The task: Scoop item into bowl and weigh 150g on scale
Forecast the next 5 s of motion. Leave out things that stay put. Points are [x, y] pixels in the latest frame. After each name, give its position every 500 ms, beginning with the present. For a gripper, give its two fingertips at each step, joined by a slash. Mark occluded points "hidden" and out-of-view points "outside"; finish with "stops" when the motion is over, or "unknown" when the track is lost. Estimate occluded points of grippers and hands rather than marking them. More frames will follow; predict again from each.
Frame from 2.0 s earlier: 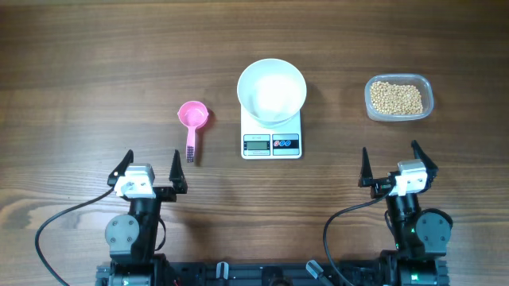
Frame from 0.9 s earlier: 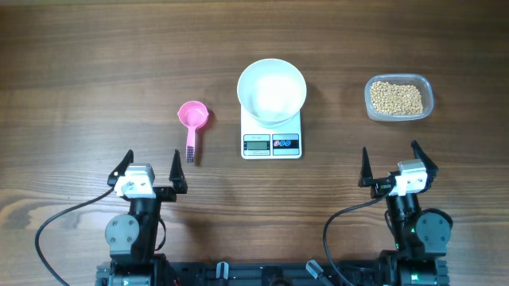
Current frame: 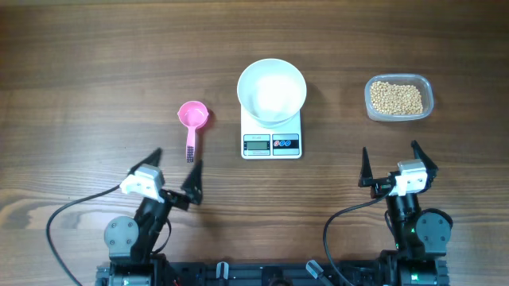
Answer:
robot's left gripper: [161, 149]/[199, 160] [176, 154]/[212, 197] [161, 126]/[199, 135] [163, 119]/[197, 105] [146, 124]/[183, 104] [162, 137]/[193, 124] [178, 141]/[202, 131] [184, 140]/[201, 133] [191, 142]/[203, 137] [196, 137]/[199, 136] [201, 132]/[201, 132]

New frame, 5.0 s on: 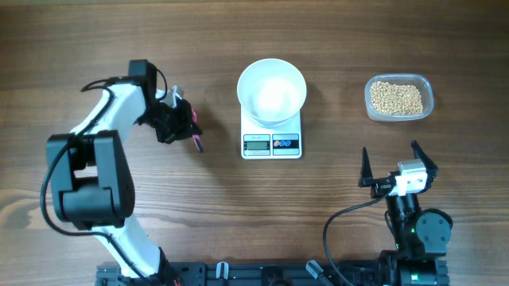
pink measuring scoop: [186, 120] [173, 100] [193, 98] [210, 78] [244, 56] [264, 46] [285, 36] [305, 47] [303, 51] [299, 49] [297, 48]
robot's left gripper: [201, 132]/[201, 132] [193, 112]/[193, 112] [212, 117]/[212, 117] [234, 93]/[234, 93] [273, 72]/[273, 72] [284, 43]/[284, 43] [314, 44]/[314, 44] [333, 54]/[333, 54] [330, 59]/[330, 59] [328, 57]/[328, 57] [326, 56]/[326, 56]
robot's right gripper: [366, 148]/[412, 142] [366, 148]/[412, 141] [342, 159]/[383, 140] [348, 173]/[377, 142] [336, 171]/[348, 127] [342, 109]/[332, 118] [343, 92]/[329, 106] [348, 85]/[334, 98] [341, 83]/[334, 92] [337, 81]/[331, 89] [336, 83]/[330, 91]

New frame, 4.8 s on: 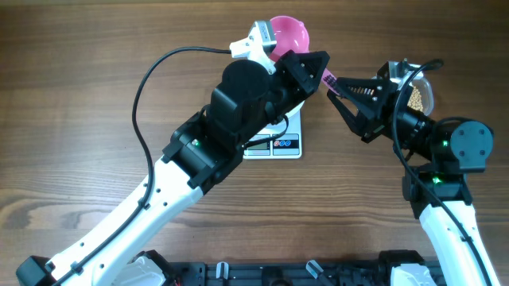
robot's left gripper: [326, 56]/[326, 56] [326, 56]/[326, 56] [331, 60]/[331, 60] [330, 60]/[330, 60] [326, 58]/[326, 58] [326, 58]/[326, 58] [326, 58]/[326, 58] [327, 56]/[327, 56] [327, 57]/[327, 57] [324, 61]/[329, 56] [313, 74]/[335, 56]

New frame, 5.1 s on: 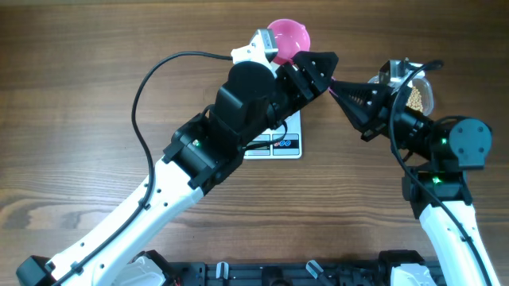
pink measuring scoop: [299, 52] [308, 56] [325, 75] [344, 93] [362, 110] [381, 127] [376, 128] [371, 129] [368, 130] stops
robot's left gripper: [312, 75]/[335, 58] [288, 90]/[321, 81] [231, 124]/[276, 122] [226, 133]/[272, 131] [228, 131]/[274, 129] [236, 129]/[281, 126] [227, 118]/[272, 112] [225, 128]/[269, 121] [227, 136]/[271, 130] [257, 119]/[257, 119] [263, 138]/[263, 138]
robot's right gripper: [333, 87]/[333, 87] [337, 87]/[337, 88] [350, 96]/[350, 97] [396, 106]/[396, 106] [393, 130]/[393, 130] [393, 130]/[394, 130] [394, 132]/[394, 132] [385, 135]/[386, 135] stops

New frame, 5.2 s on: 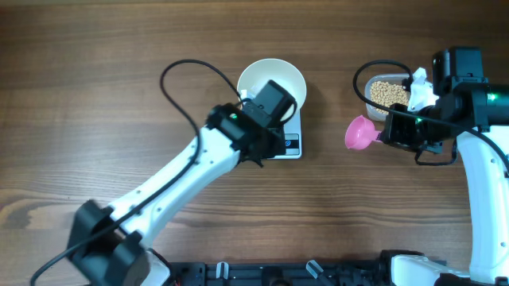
robot's left gripper: [269, 147]/[269, 147] [237, 139]/[237, 139] [251, 151]/[251, 151] [267, 149]/[267, 149] [280, 149]/[280, 149] [277, 139]/[277, 139] stops

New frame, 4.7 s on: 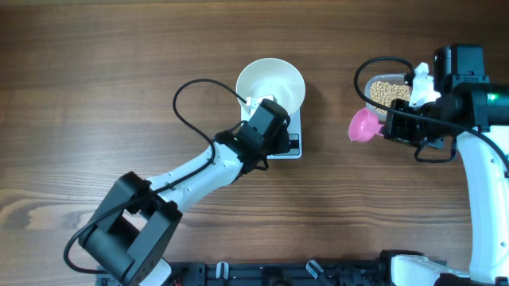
robot's left gripper: [280, 135]/[281, 135] [275, 144]/[275, 144] [274, 143]/[274, 143] [269, 145]/[269, 145] [272, 149]/[272, 149] [275, 147]/[275, 147] [277, 139]/[277, 139] stops

